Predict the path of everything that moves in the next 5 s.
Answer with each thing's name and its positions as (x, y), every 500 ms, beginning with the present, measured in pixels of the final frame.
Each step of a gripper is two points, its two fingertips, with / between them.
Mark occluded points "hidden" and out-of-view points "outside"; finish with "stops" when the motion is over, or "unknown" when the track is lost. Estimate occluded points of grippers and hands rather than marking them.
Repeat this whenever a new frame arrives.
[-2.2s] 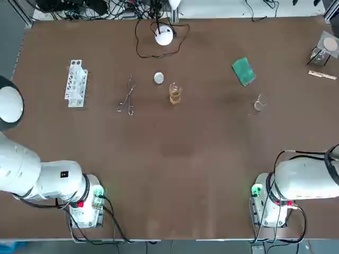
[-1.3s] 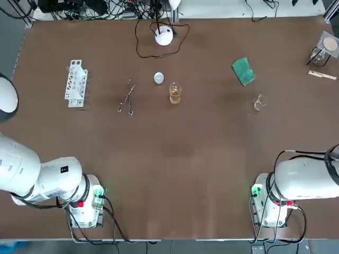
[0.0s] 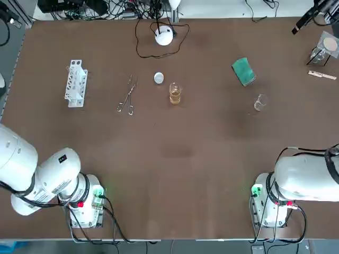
left gripper: (19, 18)/(21, 26) (33, 28)/(32, 37) (43, 46)/(39, 57) (53, 56)/(49, 70) (63, 61)/(60, 76) (69, 64)/(66, 77) (72, 65)/(70, 76) (75, 66)/(73, 76) (76, 68)/(75, 76) stops
right gripper: (296, 27)/(293, 34) (292, 42)/(287, 51) (286, 52)/(283, 63) (276, 68)/(277, 81) (272, 76)/(274, 91) (270, 82)/(273, 98) (269, 88)/(272, 105) (267, 93)/(270, 110) (264, 95)/(268, 112) (262, 95)/(266, 112) (260, 96)/(264, 113)

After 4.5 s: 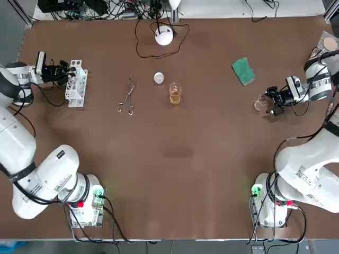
clear glass test tube: (71, 74) (72, 73) (72, 73) (72, 72) (71, 70) (71, 68) (70, 64) (70, 60) (79, 58) (94, 54) (109, 48)
small clear glass beaker: (261, 103) (261, 103) (261, 103) (261, 103) (261, 103) (261, 104) (261, 103) (258, 101) (252, 96) (239, 88) (226, 87)
left gripper: (76, 69)/(75, 75) (75, 68)/(75, 74) (75, 67)/(74, 72) (74, 66)/(74, 71) (73, 63)/(72, 68) (72, 60)/(71, 65) (71, 56)/(70, 61) (70, 52)/(70, 57) (81, 47)/(80, 53) (97, 43)/(96, 48) (113, 37)/(112, 42)
right gripper: (262, 95)/(266, 112) (260, 96)/(264, 113) (257, 98)/(261, 114) (255, 99)/(259, 115) (255, 100)/(259, 113) (255, 101)/(258, 112) (255, 100)/(258, 111) (253, 97)/(255, 108) (246, 93)/(249, 103) (233, 85)/(235, 95) (221, 85)/(222, 95)

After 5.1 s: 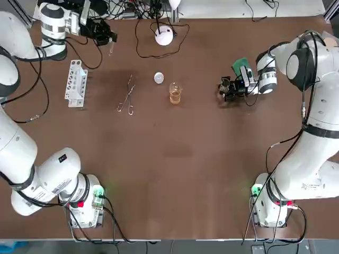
clear glass test tube: (112, 47) (126, 53) (140, 60) (151, 67) (154, 73) (156, 78) (158, 81) (159, 81) stops
small clear glass beaker: (224, 87) (218, 87) (212, 87) (208, 87) (206, 86) stops
left gripper: (117, 36)/(115, 41) (133, 45)/(131, 49) (149, 54)/(147, 58) (161, 63)/(158, 67) (163, 70)/(160, 73) (165, 77)/(162, 79) (167, 80)/(163, 83) (167, 81)/(164, 84) (168, 82)/(164, 84) stops
right gripper: (218, 85)/(220, 95) (213, 85)/(214, 95) (207, 86)/(208, 95) (202, 85)/(203, 94) (201, 85)/(202, 94) stops

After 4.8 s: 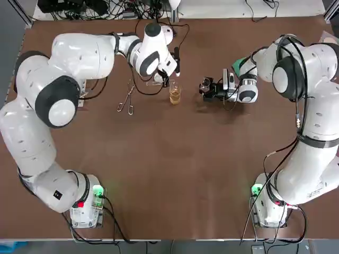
clear glass test tube: (160, 83) (160, 82) (160, 82) (160, 81) (159, 81) (160, 81) (161, 83) (155, 62) (134, 40) (110, 37) (89, 44)
small clear glass beaker: (204, 86) (204, 86) (204, 86) (204, 86) (204, 86) (204, 86) (204, 86) (204, 86) (201, 86) (195, 85) (189, 83)
left gripper: (168, 84)/(164, 86) (168, 84)/(165, 86) (168, 84)/(165, 86) (168, 85)/(165, 86) (169, 84)/(165, 86) (169, 85)/(166, 87) (171, 85)/(167, 87) (163, 63)/(160, 66) (143, 39)/(141, 43) (120, 34)/(117, 39) (97, 40)/(95, 44)
right gripper: (200, 85)/(200, 94) (200, 85)/(200, 94) (200, 85)/(200, 94) (200, 85)/(200, 94) (200, 85)/(200, 94) (200, 85)/(200, 94) (200, 85)/(200, 94) (200, 85)/(200, 94) (197, 85)/(197, 93) (190, 84)/(190, 92) (183, 83)/(183, 90)

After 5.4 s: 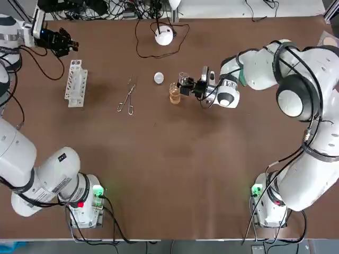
clear glass test tube: (73, 50) (70, 60) (66, 53) (66, 59) (65, 62) (67, 65) (68, 68) (69, 70) (70, 72) (72, 75) (73, 76)
small clear glass beaker: (183, 81) (181, 85) (177, 88) (175, 87) stops
left gripper: (78, 44)/(77, 49) (73, 52)/(71, 57) (68, 45)/(67, 50) (68, 51)/(67, 56) (67, 56)/(67, 60) (69, 58)/(68, 63) (70, 61)/(69, 66) (71, 63)/(70, 68) (73, 66)/(71, 71) (74, 69)/(74, 74) (75, 70)/(75, 75)
right gripper: (178, 83)/(177, 88) (175, 86)/(175, 91) (171, 89)/(171, 93) (170, 89)/(169, 92) (170, 90)/(169, 92) (169, 90)/(168, 91) (169, 91)/(168, 90) (169, 91)/(168, 88) (169, 91)/(168, 87) stops

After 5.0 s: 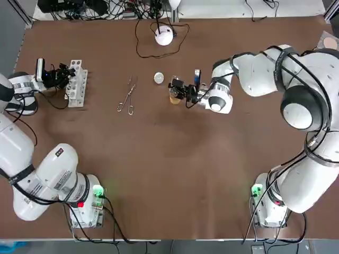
small clear glass beaker: (174, 87) (174, 86) (174, 85) (174, 84) (174, 84) (174, 84) (174, 83) (174, 82) (174, 80) (175, 77) (178, 71)
left gripper: (75, 70)/(75, 75) (74, 67)/(74, 76) (72, 64)/(71, 80) (59, 58)/(58, 76) (52, 37)/(50, 57) (55, 18)/(56, 36) (63, 7)/(66, 24) (74, 3)/(76, 19) (75, 3)/(77, 20) (73, 1)/(75, 17) outside
right gripper: (169, 91)/(168, 85) (169, 91)/(168, 83) (169, 89)/(168, 81) (169, 89)/(169, 80) (169, 89)/(169, 78) (169, 89)/(170, 78) (169, 89)/(170, 77) (169, 88)/(171, 75) (170, 87)/(171, 74) (171, 82)/(172, 70) (173, 75)/(174, 66)

